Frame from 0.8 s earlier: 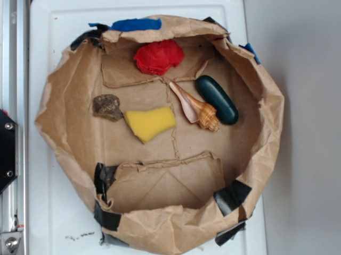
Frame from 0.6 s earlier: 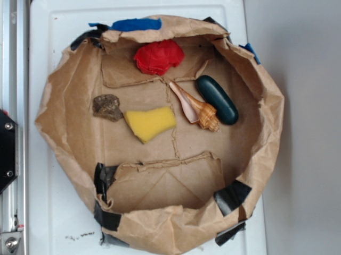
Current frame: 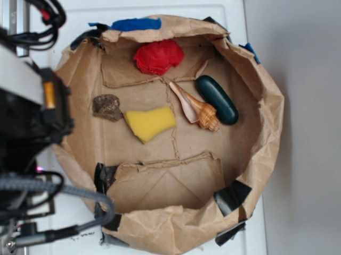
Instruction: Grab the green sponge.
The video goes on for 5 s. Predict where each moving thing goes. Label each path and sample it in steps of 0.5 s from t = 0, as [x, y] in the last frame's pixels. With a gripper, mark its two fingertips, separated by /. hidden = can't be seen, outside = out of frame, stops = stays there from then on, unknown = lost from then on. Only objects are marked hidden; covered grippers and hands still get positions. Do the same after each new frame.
yellow sponge: [150, 123] [150, 123] hidden [150, 123] [150, 123] [150, 123] [150, 123] [157, 126] [167, 128] [164, 123] [151, 116]
black robot gripper: [21, 88]/[21, 162] [95, 84]/[95, 160] [137, 83]/[136, 160] [168, 79]/[162, 154] [167, 76]/[162, 140] [166, 83]/[162, 137] [170, 96]/[167, 140] [174, 113]/[171, 134] [182, 117]/[180, 133] [180, 112]/[177, 128] [166, 107]/[164, 125]

